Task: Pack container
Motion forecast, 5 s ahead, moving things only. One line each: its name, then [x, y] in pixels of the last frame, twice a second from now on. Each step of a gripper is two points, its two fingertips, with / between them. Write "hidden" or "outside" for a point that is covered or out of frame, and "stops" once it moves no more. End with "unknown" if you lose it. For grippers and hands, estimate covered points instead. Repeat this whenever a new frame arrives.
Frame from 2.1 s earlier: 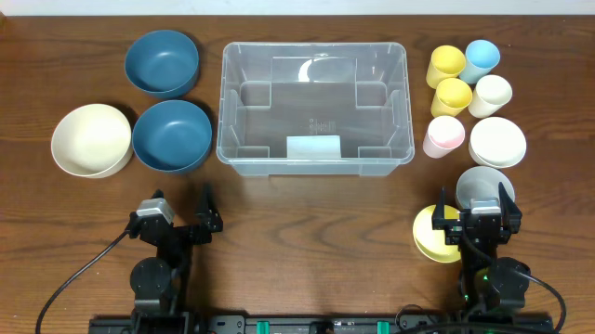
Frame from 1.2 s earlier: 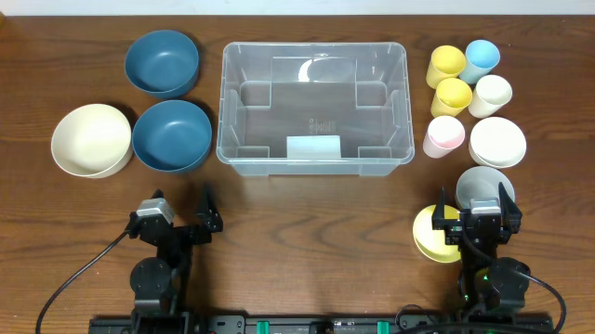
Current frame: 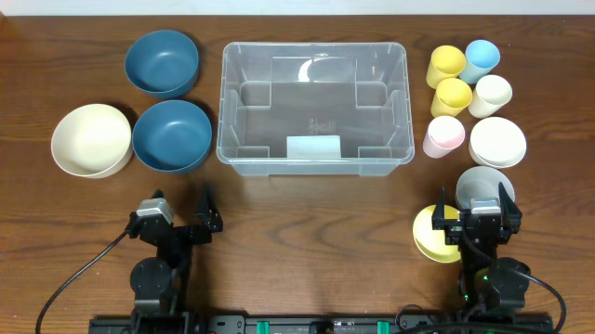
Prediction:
robot's right gripper: [442, 187]/[497, 184] [440, 187]/[495, 184] [436, 185]/[496, 173] [445, 110]/[506, 89] [444, 97]/[498, 94] [466, 104]/[514, 126] [450, 133]/[482, 153] [447, 132]/[481, 154] [499, 132]/[530, 158] [516, 141]/[543, 167] [506, 158]/[524, 174]

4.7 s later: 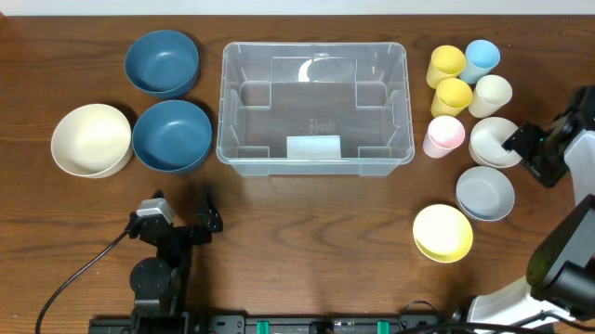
small white bowl: [496, 143] [498, 145] [514, 147] [537, 148] [440, 95] [355, 56] [329, 72] [349, 82] [350, 90] [351, 95] [351, 95]
robot's right gripper: [509, 148]/[536, 173] [508, 164]/[519, 174] [521, 171]/[521, 171] [563, 166]/[563, 166] [538, 40]/[538, 40] [368, 54]/[368, 54] [359, 66]/[359, 66] [374, 80]/[374, 80] [366, 90]/[379, 89] [363, 90]/[381, 88] [383, 51]/[413, 53]

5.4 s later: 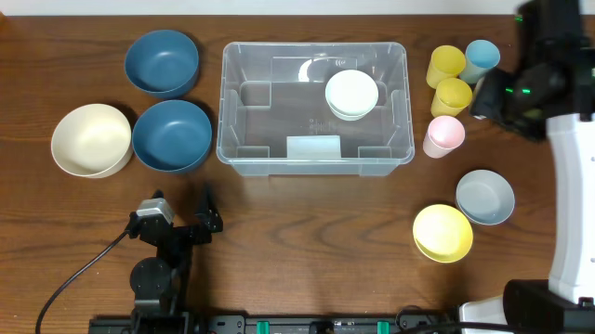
small grey bowl: [485, 197] [485, 197] [485, 197] [484, 197] [509, 150] [438, 86] [345, 59] [344, 77] [352, 89] stops
robot's right gripper: [483, 108]/[517, 124] [513, 165]/[539, 186] [497, 204]/[518, 225] [499, 219]/[499, 219] [543, 181]/[543, 181] [455, 63]/[455, 63] [366, 48]/[366, 48] [374, 75]/[374, 75] [358, 80]/[386, 79] [354, 83]/[378, 82] [355, 80]/[379, 79]

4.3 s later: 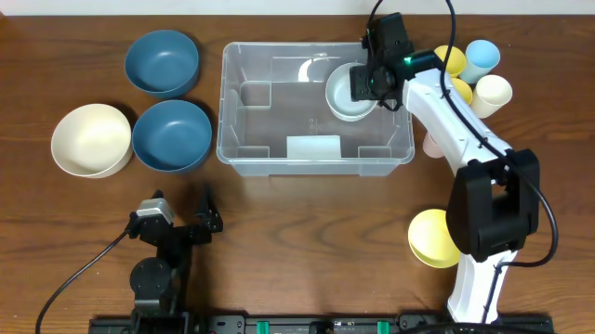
small yellow bowl: [438, 238] [438, 238] [438, 238] [438, 238] [438, 238] [438, 238] [438, 238] [438, 238] [443, 244] [448, 248] [450, 247]
robot's right gripper: [354, 85]/[379, 84] [355, 77]/[380, 76] [354, 87]/[377, 86] [356, 73]/[381, 72] [393, 62]/[429, 65] [431, 109]/[468, 119] [444, 152]/[483, 164] [436, 218]/[469, 238] [435, 235]/[460, 261] [446, 237]/[465, 260] [451, 226]/[470, 249]

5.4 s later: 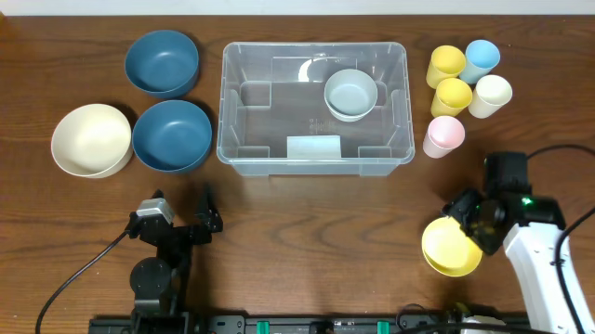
small yellow bowl: [452, 247] [453, 248] [454, 248] [453, 247] [453, 247] [453, 247] [451, 240] [447, 229] [449, 203] [445, 146] [417, 104]
robot's right gripper: [452, 209]/[477, 234] [460, 234]/[485, 258] [460, 250]/[471, 262] [453, 243]/[464, 255] [464, 235]/[484, 253] [467, 247]/[484, 266] [460, 257]/[472, 273] [465, 250]/[465, 251] [468, 227]/[468, 227] [471, 156]/[471, 156] [430, 71]/[430, 71]

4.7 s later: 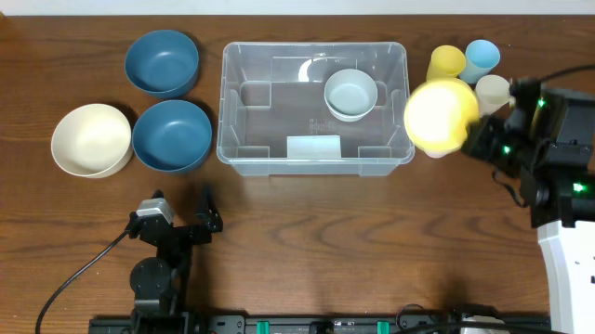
small yellow bowl: [442, 115] [400, 97] [358, 79] [358, 83] [357, 88] [357, 90] [357, 90] [357, 90] [355, 91] stops
robot's right gripper: [466, 113]/[466, 113] [406, 73]/[406, 73] [381, 81]/[381, 81] [368, 83]/[387, 87] [356, 82]/[383, 87] [381, 77]/[419, 90] [439, 110]/[479, 126] [437, 139]/[475, 153] [424, 136]/[462, 149] [421, 135]/[459, 148] [450, 134]/[487, 151]

